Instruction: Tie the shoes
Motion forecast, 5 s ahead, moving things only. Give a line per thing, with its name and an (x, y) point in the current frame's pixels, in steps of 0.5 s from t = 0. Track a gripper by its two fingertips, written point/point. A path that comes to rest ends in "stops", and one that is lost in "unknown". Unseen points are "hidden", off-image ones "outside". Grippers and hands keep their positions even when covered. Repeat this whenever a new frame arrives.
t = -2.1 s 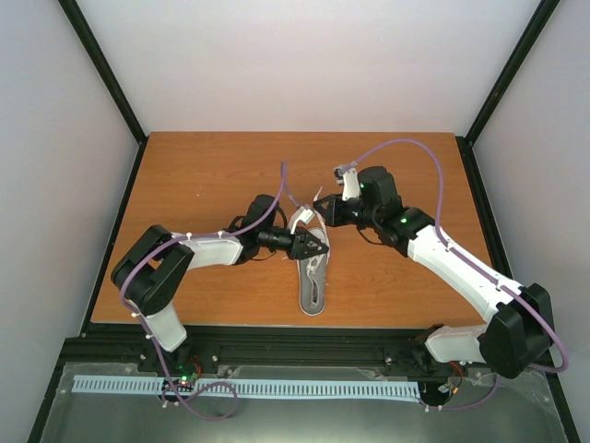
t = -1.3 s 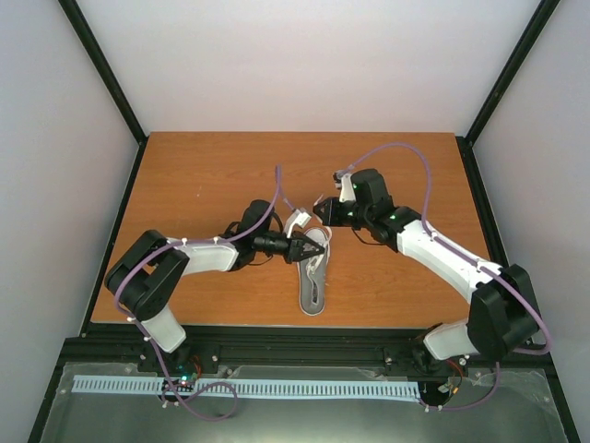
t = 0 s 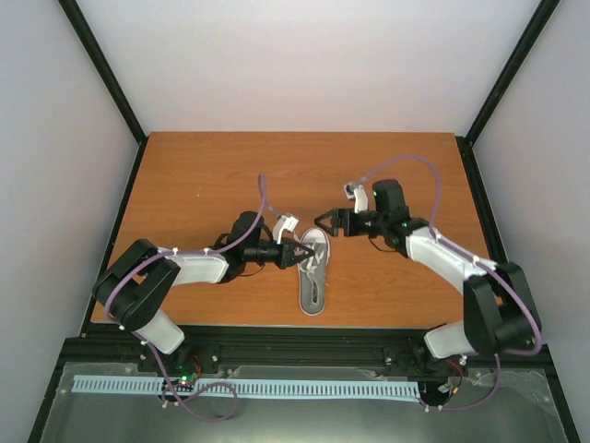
robot's right gripper: (315, 221)/(333, 220) (300, 245)/(312, 238) (294, 260)/(303, 252) (297, 267)/(302, 260) (297, 265)/(302, 259) (299, 263)/(303, 260) (301, 261)/(305, 257) (295, 264)/(302, 259) (295, 263)/(302, 257) (298, 258)/(298, 258) (305, 258)/(306, 258)

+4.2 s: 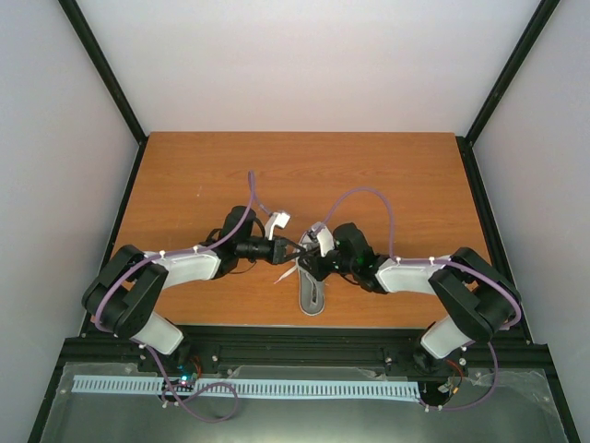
robot's left gripper: (305, 252)/(305, 252) (304, 251)/(304, 251) (300, 246)/(304, 249) (292, 245)/(299, 252) (307, 258)/(311, 262) (308, 257)/(310, 259) (308, 260)/(311, 263) (310, 261)/(313, 264) (311, 258)/(312, 258) stops
robot's right gripper: (296, 260)/(299, 258) (302, 256)/(302, 256) (308, 261)/(308, 261) (313, 258)/(313, 258) (313, 259)/(313, 259) (313, 260)/(313, 259) (314, 260)/(314, 260) (314, 260)/(314, 260) (314, 262)/(317, 260) (314, 261)/(324, 255) (322, 256)/(331, 252)

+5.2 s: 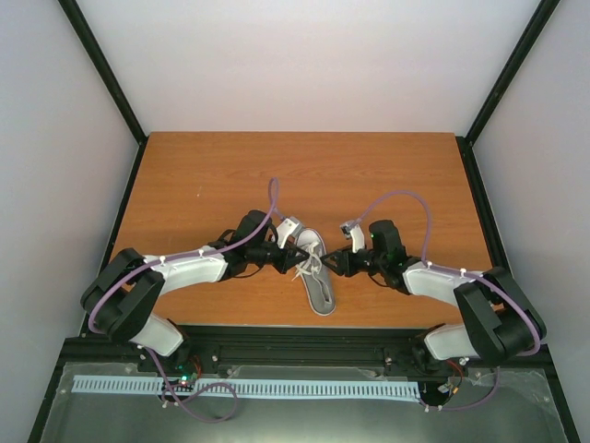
robot's left gripper: (308, 256)/(309, 256) (308, 256)/(308, 256) (309, 256)/(309, 256) (309, 251)/(309, 251) (312, 253)/(312, 253) (288, 251)/(288, 251) (255, 276)/(255, 276) (248, 275)/(248, 275) (251, 276)/(251, 276) (238, 267)/(264, 264) (266, 257)/(288, 256)
robot's right gripper: (320, 259)/(328, 256) (312, 263)/(318, 259) (307, 262)/(309, 260) (318, 249)/(318, 249) (338, 244)/(338, 244) (353, 242)/(353, 242) (370, 250)/(371, 250) (383, 257)/(383, 257) (383, 266)/(383, 266) (372, 259)/(397, 267) (322, 280)/(342, 276)

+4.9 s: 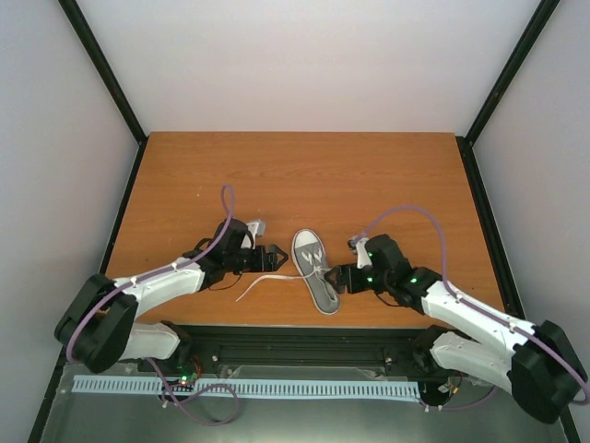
grey canvas sneaker: (315, 271) (316, 267) (313, 252) (311, 243) stops
white shoelace: (307, 273) (307, 271) (309, 260) (311, 252) (314, 251) (314, 251) (316, 250) (316, 249) (309, 244) stops
robot's left gripper: (265, 258)/(287, 256) (264, 250)/(287, 253) (268, 244)/(289, 252) (280, 248)/(294, 256) (293, 252)/(301, 257) (298, 254)/(299, 254) (305, 244)/(306, 244) stops
robot's right gripper: (325, 276)/(346, 272) (325, 278)/(326, 278) (321, 247)/(321, 247) (314, 247)/(324, 247) (337, 239)/(359, 241) (353, 254)/(377, 258) (354, 270)/(375, 272) (365, 269)/(367, 269) (335, 206)/(335, 206) (296, 213)/(317, 211) (306, 259)/(324, 248)

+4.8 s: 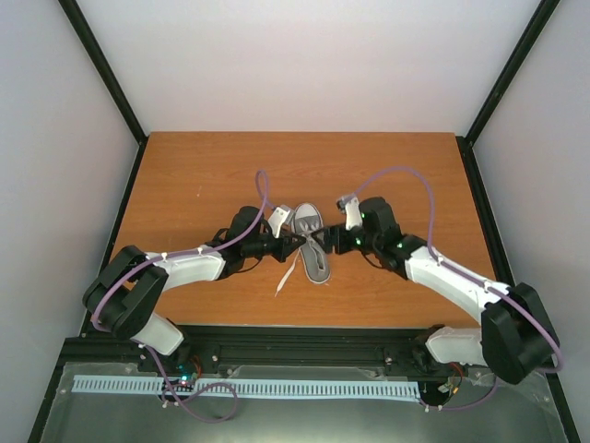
robot's left gripper: (305, 240)/(305, 240) (306, 242)/(306, 242) (307, 241)/(307, 241) (307, 239)/(307, 239) (308, 237)/(308, 237) (307, 236)/(308, 237) (279, 222)/(292, 225) (273, 230)/(286, 231) (276, 233)/(283, 233) (280, 231)/(280, 231) (286, 238)/(286, 238)
robot's right gripper: (312, 235)/(332, 229) (296, 259)/(314, 246) (294, 253)/(309, 240) (297, 247)/(309, 238) (302, 242)/(307, 239) (307, 239)/(308, 239) (307, 236)/(307, 236) (306, 236)/(307, 236) (306, 237)/(306, 237) (307, 239)/(307, 239) (315, 235)/(315, 235)

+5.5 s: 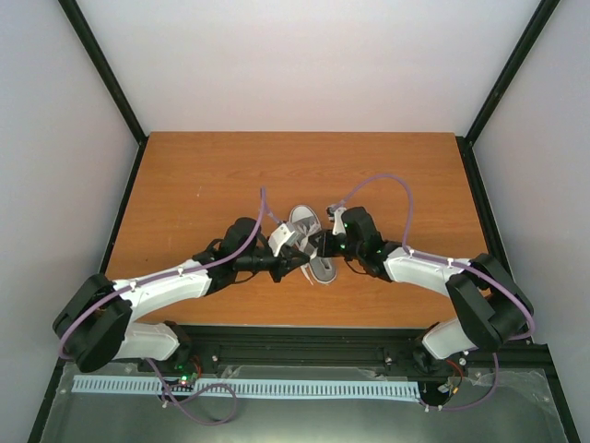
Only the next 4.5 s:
robot's left gripper: (309, 259)/(309, 259) (303, 261)/(303, 261) (310, 278)/(310, 278) (317, 274)/(324, 282) (286, 243)/(302, 253) (302, 228)/(314, 231) (313, 234)/(318, 235) (314, 232)/(315, 232) stops
robot's right gripper: (309, 239)/(309, 239) (304, 238)/(304, 238) (305, 240)/(305, 240) (307, 241)/(307, 241) (311, 243)/(311, 243) (310, 247)/(310, 247) (310, 247)/(310, 247) (308, 249)/(322, 243) (305, 274)/(313, 270) (304, 270)/(305, 269)

